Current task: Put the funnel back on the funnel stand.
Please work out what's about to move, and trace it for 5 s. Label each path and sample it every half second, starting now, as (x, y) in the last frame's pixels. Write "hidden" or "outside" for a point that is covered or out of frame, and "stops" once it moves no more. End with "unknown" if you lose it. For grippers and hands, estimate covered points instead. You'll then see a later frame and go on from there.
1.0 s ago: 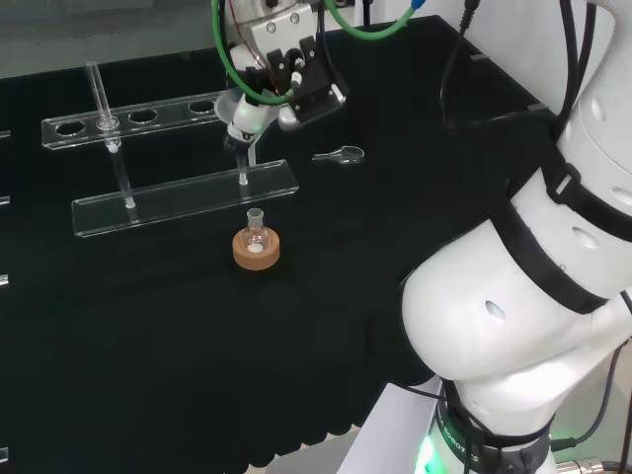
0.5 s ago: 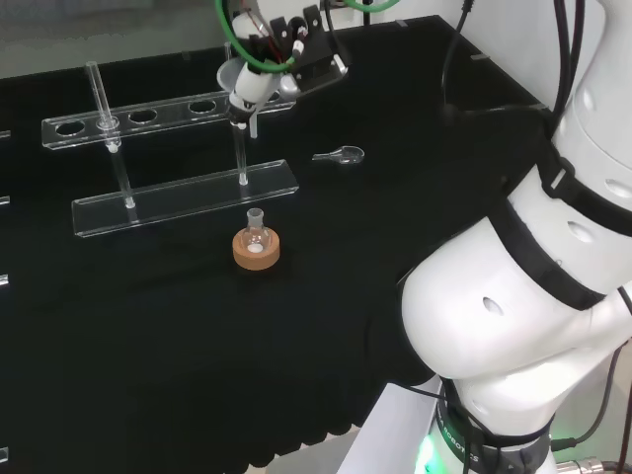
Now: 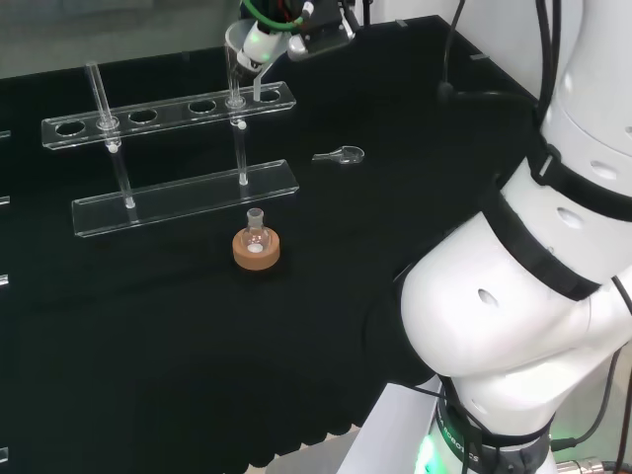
translucent plastic funnel: (251, 47) (259, 33) (265, 31) (272, 41) (272, 46) (271, 60) (267, 50) (264, 39) (259, 34) (260, 41) (261, 47)
robot's hand: (232, 59) (241, 39) (244, 38) (253, 48) (253, 55) (247, 68) (246, 55) (242, 47) (234, 37) (236, 48) (237, 53)

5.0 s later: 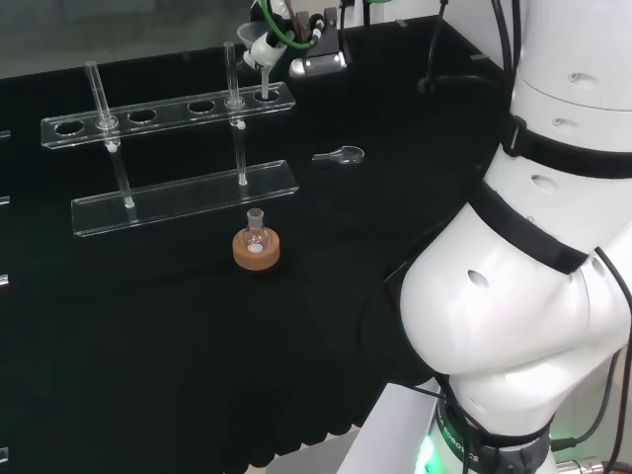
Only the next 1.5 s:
translucent plastic funnel: (261, 47) (260, 58) (266, 85) (268, 90)
robot's hand: (237, 53) (236, 66) (236, 67) (230, 62)

